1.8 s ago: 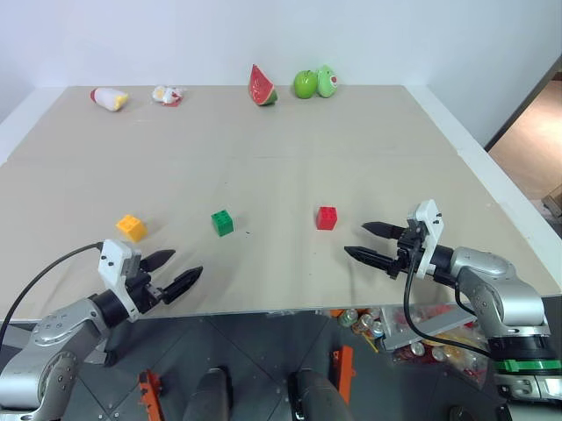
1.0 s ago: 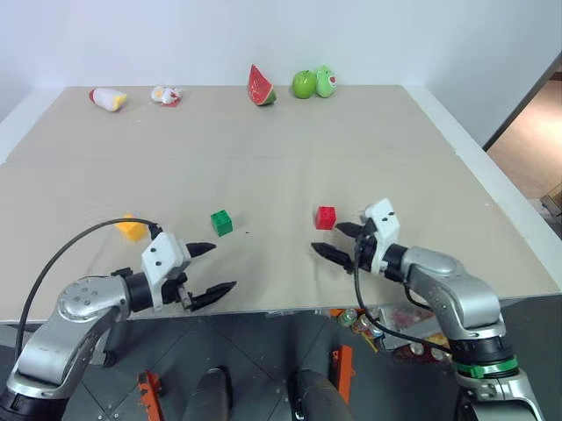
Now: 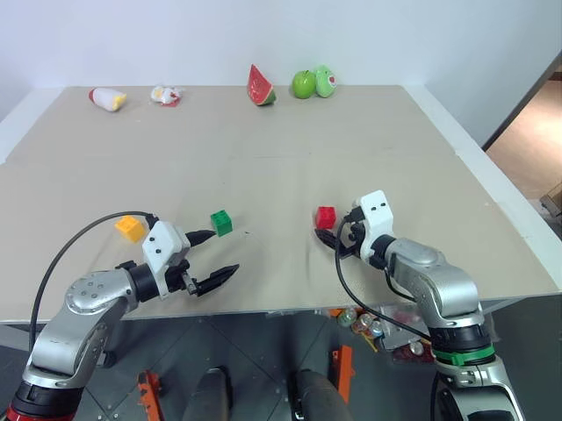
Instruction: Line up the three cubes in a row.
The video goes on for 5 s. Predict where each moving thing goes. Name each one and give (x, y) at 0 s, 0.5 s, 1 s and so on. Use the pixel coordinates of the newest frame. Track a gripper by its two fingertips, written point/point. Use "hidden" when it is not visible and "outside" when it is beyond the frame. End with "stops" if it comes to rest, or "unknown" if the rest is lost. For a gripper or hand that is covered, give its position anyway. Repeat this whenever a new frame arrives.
red cube: (326, 218) (326, 218) (326, 215) (329, 233) (314, 259) (309, 265) stops
left gripper: (216, 232)/(240, 264) (225, 224)/(249, 255) (229, 218)/(256, 248) (230, 225)/(253, 257) (210, 244)/(230, 278) (192, 250)/(214, 282) (191, 244)/(214, 276) (192, 233)/(214, 263) (192, 220)/(214, 246) (203, 209)/(223, 232) (219, 211)/(232, 229)
right gripper: (341, 216)/(314, 229) (335, 211)/(310, 221) (335, 211)/(316, 221) (334, 228)/(324, 243) (316, 250)/(314, 271) (311, 254)/(310, 277) (312, 253)/(310, 276) (310, 239)/(309, 267) (310, 216)/(310, 251) (311, 199)/(309, 239) (316, 197)/(312, 236)

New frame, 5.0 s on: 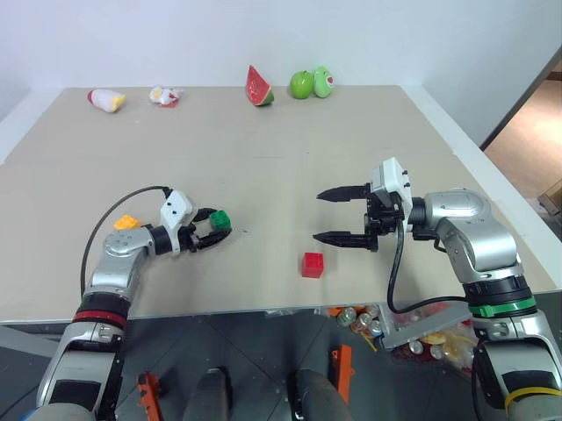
green cube: (220, 223) (235, 250) (248, 253) (260, 256) (267, 260) (264, 262) (262, 264) stops
left gripper: (219, 211)/(232, 229) (237, 240)/(244, 259) (250, 243)/(256, 262) (262, 246)/(268, 265) (268, 249)/(274, 269) (265, 247)/(271, 275) (218, 257)/(227, 291) (145, 260)/(167, 281) (96, 251)/(130, 256) (108, 232)/(143, 238) (115, 231)/(142, 233)
right gripper: (316, 197)/(312, 236) (328, 193)/(321, 229) (337, 206)/(330, 242) (345, 219)/(339, 255) (348, 227)/(342, 263) (347, 226)/(341, 262) (341, 215)/(336, 252) (304, 207)/(302, 247) (270, 207)/(270, 247) (275, 207)/(273, 248) (279, 206)/(277, 247)

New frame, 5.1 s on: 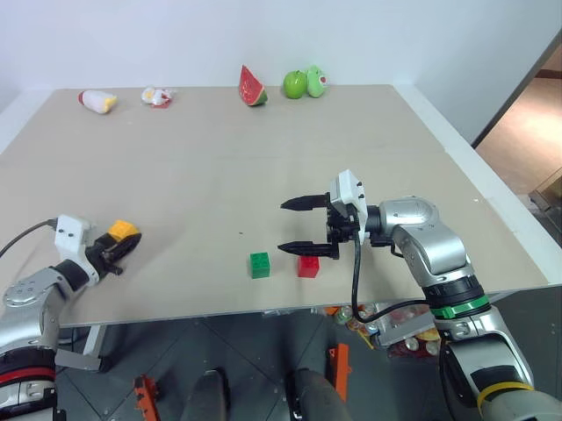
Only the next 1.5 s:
yellow cube: (124, 233) (208, 268) (218, 268) (215, 269)
left gripper: (116, 232)/(141, 233) (205, 261)/(220, 278) (216, 258)/(228, 280) (219, 256)/(227, 285)
right gripper: (280, 206)/(278, 246) (316, 211)/(316, 251) (323, 215)/(321, 254) (324, 210)/(321, 250)

